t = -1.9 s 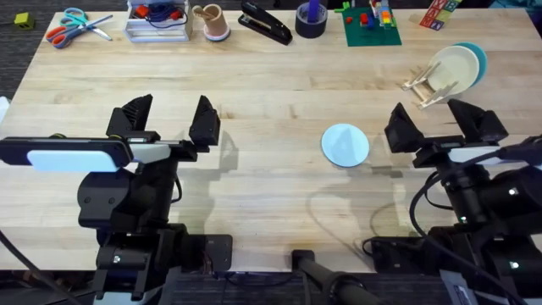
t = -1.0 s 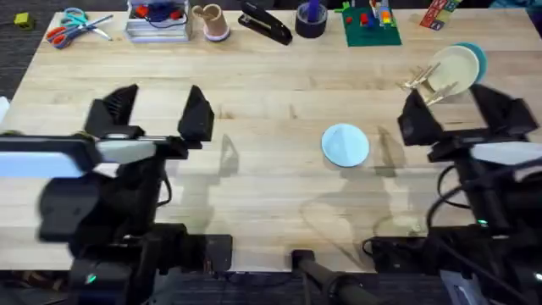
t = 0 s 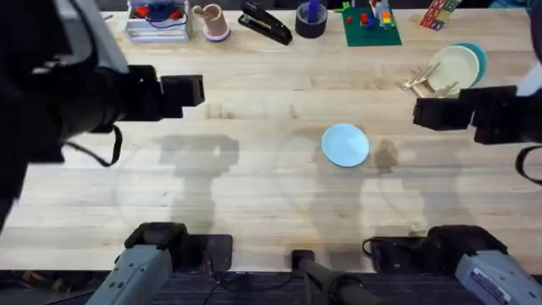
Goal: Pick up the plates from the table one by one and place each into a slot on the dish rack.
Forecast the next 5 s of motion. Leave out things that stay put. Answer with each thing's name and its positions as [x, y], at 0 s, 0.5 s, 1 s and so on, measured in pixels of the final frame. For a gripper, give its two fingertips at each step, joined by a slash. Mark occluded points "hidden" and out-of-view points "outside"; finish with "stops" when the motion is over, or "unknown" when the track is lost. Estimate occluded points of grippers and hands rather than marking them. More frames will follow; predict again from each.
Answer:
robot's left gripper: [131, 85]/[186, 84] [149, 91]/[198, 91] [198, 91]/[198, 91] [266, 84]/[266, 84] [333, 100]/[333, 100] [344, 116]/[344, 116] [340, 135]/[340, 135] [341, 139]/[341, 139] [337, 146]/[337, 146] stops
robot's right gripper: [422, 109]/[477, 107] [417, 113]/[469, 111] [417, 113]/[469, 111] [417, 113]/[469, 111] [417, 113]/[469, 111] [417, 113]/[469, 111] [417, 113]/[469, 111] [417, 113]/[469, 111] [417, 113]/[469, 111] [417, 113]/[469, 111] [407, 115]/[451, 122]

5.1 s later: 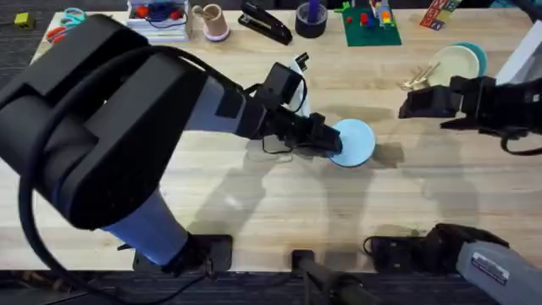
light blue plate: [351, 142] [351, 142] [351, 142] [351, 142] [351, 142] [350, 142] [357, 141] [386, 121] [429, 104] [470, 94] [506, 87]
robot's left gripper: [339, 149]/[339, 149] [339, 149]/[339, 149] [339, 149]/[339, 149] [339, 149]/[339, 149] [339, 149]/[339, 149] [339, 148]/[339, 148] [336, 147]/[336, 147] [317, 132]/[317, 132] [298, 84]/[298, 84] [282, 67]/[314, 77] [276, 65]/[320, 79]
robot's right gripper: [405, 115]/[444, 124] [383, 124]/[406, 139] [374, 130]/[395, 144] [357, 133]/[378, 141] [349, 136]/[363, 141] [353, 138]/[353, 138] [361, 145]/[361, 145] [388, 117]/[388, 117] [441, 101]/[441, 101] [493, 88]/[493, 88] [502, 89]/[502, 89]

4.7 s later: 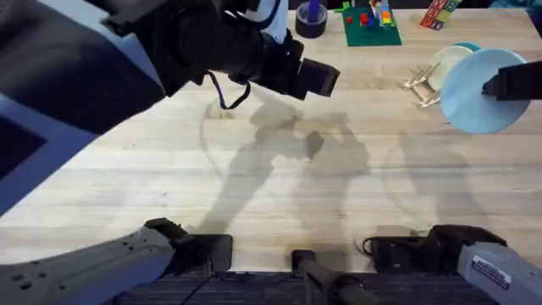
light blue plate: [486, 91] [519, 85] [540, 72] [540, 52] [540, 49] [539, 47] [528, 42] [509, 44] [491, 47] [474, 54] [466, 60]
robot's right gripper: [493, 89]/[494, 89] [509, 85]/[509, 85] outside outside outside outside [535, 40]/[535, 40] [513, 44]/[513, 44] [493, 44]/[493, 44] [478, 51]/[478, 51] [471, 56]/[471, 56]

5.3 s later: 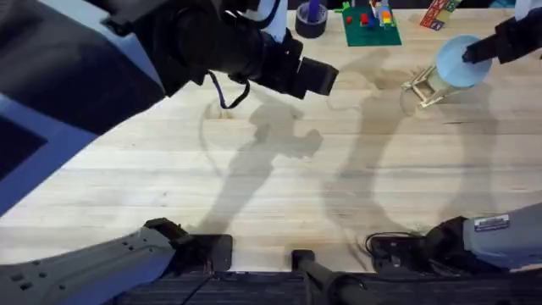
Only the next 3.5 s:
light blue plate: [464, 61] [457, 65] [453, 68] [446, 74] stops
robot's right gripper: [469, 57]/[469, 57] [458, 63]/[458, 63] [457, 63]/[457, 63] [455, 65]/[460, 62] [470, 50]/[483, 45] [478, 57]/[533, 45] [466, 78]/[529, 71] [429, 111]/[485, 107]

